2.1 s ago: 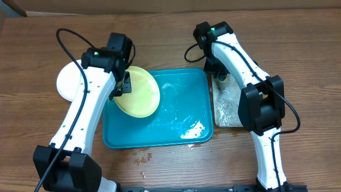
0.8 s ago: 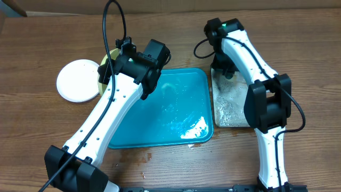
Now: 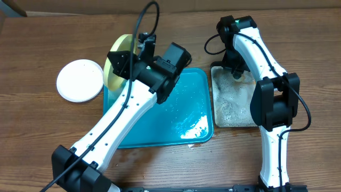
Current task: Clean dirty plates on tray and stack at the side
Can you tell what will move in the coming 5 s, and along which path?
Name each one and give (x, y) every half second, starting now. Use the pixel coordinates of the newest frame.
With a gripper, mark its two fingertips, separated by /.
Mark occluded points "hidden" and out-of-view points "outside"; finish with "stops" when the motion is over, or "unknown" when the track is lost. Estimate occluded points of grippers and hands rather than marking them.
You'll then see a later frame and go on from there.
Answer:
yellow plate: (119, 62) (126, 63) (128, 63) (132, 64) (135, 67) (140, 71) (143, 79) (129, 69) (96, 74) (86, 78) (77, 82)
green and yellow sponge: (238, 74) (238, 74) (238, 74) (238, 75) (238, 75) (237, 76) (237, 77) (236, 78) (235, 80) stops
robot's left gripper: (109, 56)/(109, 56) (120, 55)/(120, 55) (120, 55)/(120, 55) (124, 56)/(124, 56) (127, 58)/(127, 58) (130, 64)/(130, 64) (125, 77)/(125, 77) (102, 76)/(103, 75) (77, 94)/(78, 94) (68, 106)/(68, 106) (59, 100)/(59, 99)
robot's right gripper: (241, 74)/(241, 74) (241, 74)/(241, 74) (241, 74)/(241, 74) (241, 75)/(242, 75) (241, 76)/(241, 76) (240, 76)/(240, 76) (240, 77)/(240, 77) (239, 79)/(239, 79) (237, 81)/(237, 81) stops

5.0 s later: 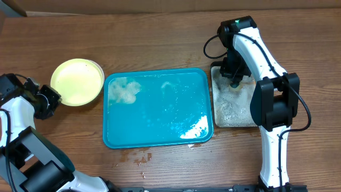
yellow plate: (77, 82) (81, 85) (79, 77) (79, 74) (82, 77) (84, 78) (83, 75) (81, 75) (81, 74) (85, 71) (85, 71)
white plate: (80, 81) (82, 76) (84, 73) stops
robot's left gripper: (59, 100)/(59, 99) (67, 104)/(67, 104) (68, 98)/(68, 98) (59, 87)/(59, 87) (57, 89)/(57, 89) (69, 93)/(69, 93) (66, 86)/(66, 86) (59, 90)/(59, 90) (57, 96)/(68, 85) (64, 87)/(75, 77) (78, 72)/(78, 72)

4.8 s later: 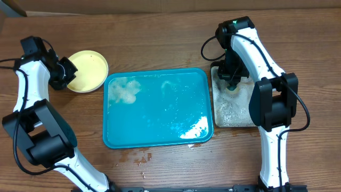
robot's left gripper: (75, 76)/(75, 76) (92, 59)/(92, 59) (118, 64)/(120, 64) (116, 65)/(119, 64) (114, 64)/(121, 63) (112, 64)/(120, 62) (106, 62)/(124, 59) (99, 63)/(128, 58) stops
robot's right gripper: (235, 86)/(235, 86) (234, 85)/(234, 85) (233, 85)/(234, 85) (221, 84)/(247, 86) (220, 82)/(245, 83) (215, 64)/(243, 64) (232, 51)/(267, 53) (255, 62)/(294, 64) stops

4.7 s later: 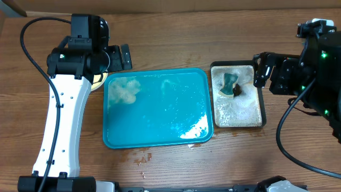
robot's right gripper: (254, 61)/(293, 63) (254, 60)/(293, 62) (255, 72)/(294, 74) (254, 66)/(293, 68) (291, 64)/(337, 59) (264, 91)/(300, 85) (246, 102)/(276, 95) (238, 108)/(265, 101) (236, 111)/(263, 105) (248, 108)/(275, 107) (249, 108)/(275, 107)

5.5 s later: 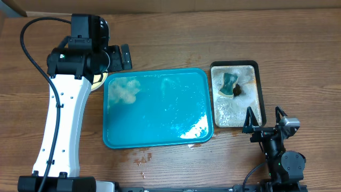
robot's left gripper: (99, 63)/(128, 58) (98, 62)/(127, 57) (88, 5)/(123, 1) (31, 16)/(84, 17) (46, 73)/(89, 72) (63, 106)/(99, 103) (80, 109)/(110, 105) (89, 113)/(115, 108) (95, 114)/(122, 112) (98, 112)/(126, 114) (98, 112)/(126, 114)

